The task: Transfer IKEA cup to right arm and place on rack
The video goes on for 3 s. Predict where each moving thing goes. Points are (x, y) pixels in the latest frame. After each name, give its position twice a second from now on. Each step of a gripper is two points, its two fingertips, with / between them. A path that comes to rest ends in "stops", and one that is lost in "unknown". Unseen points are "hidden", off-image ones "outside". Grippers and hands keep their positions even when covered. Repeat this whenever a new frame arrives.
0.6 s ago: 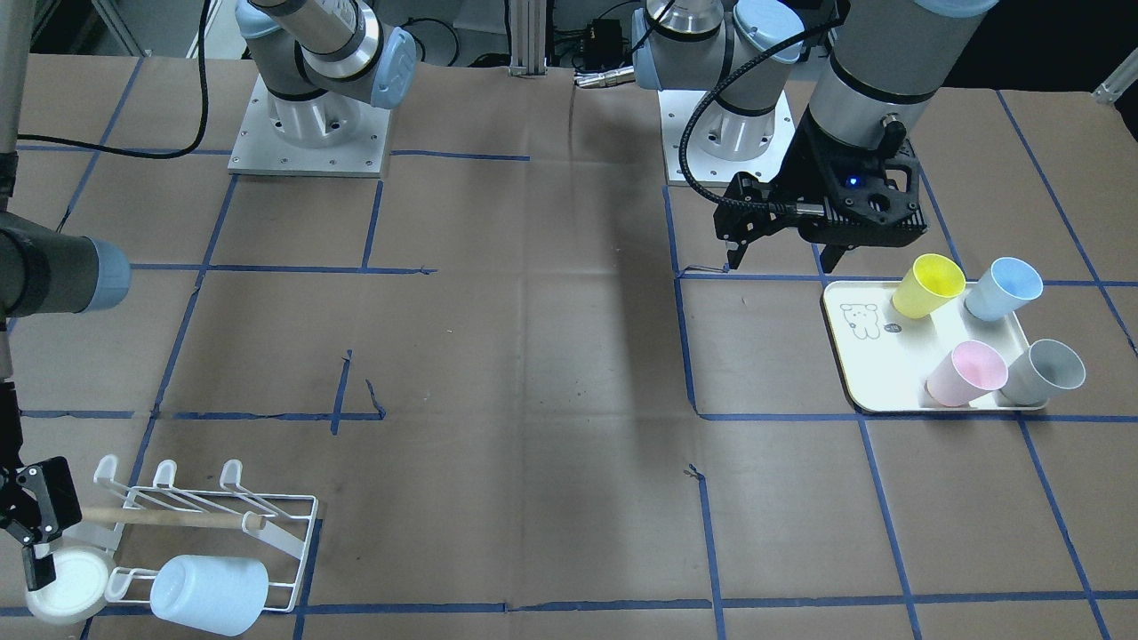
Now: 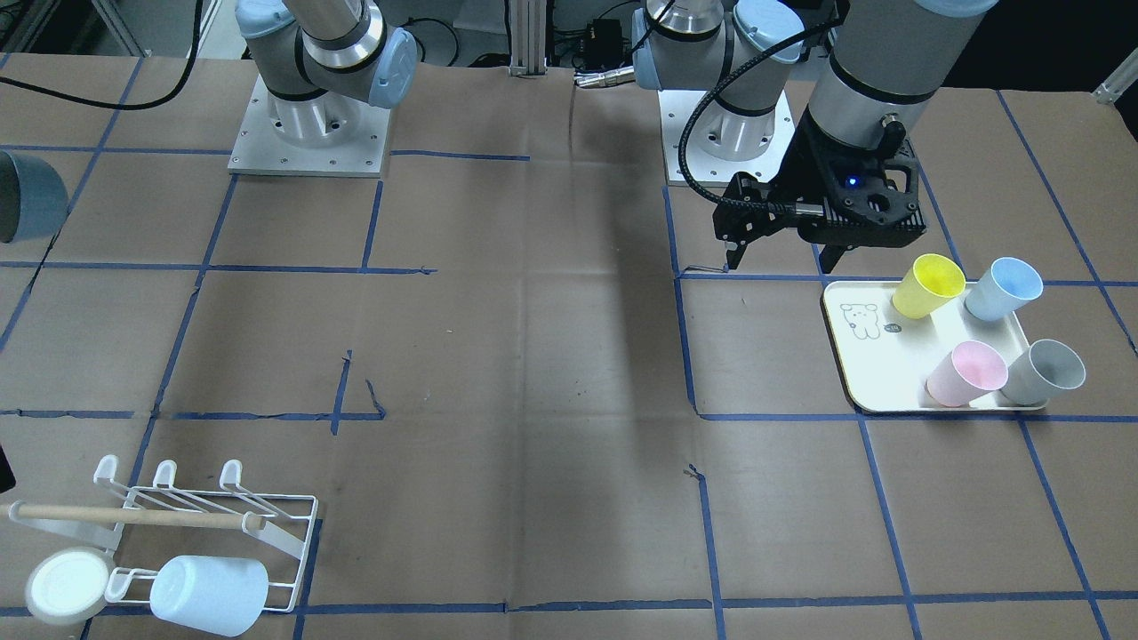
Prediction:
robot's right gripper: outside (61, 444)/outside (261, 308)/(167, 321) (333, 223)/(242, 230) (371, 213)/(284, 215) (357, 210)/(269, 210) (355, 207)/(266, 207)

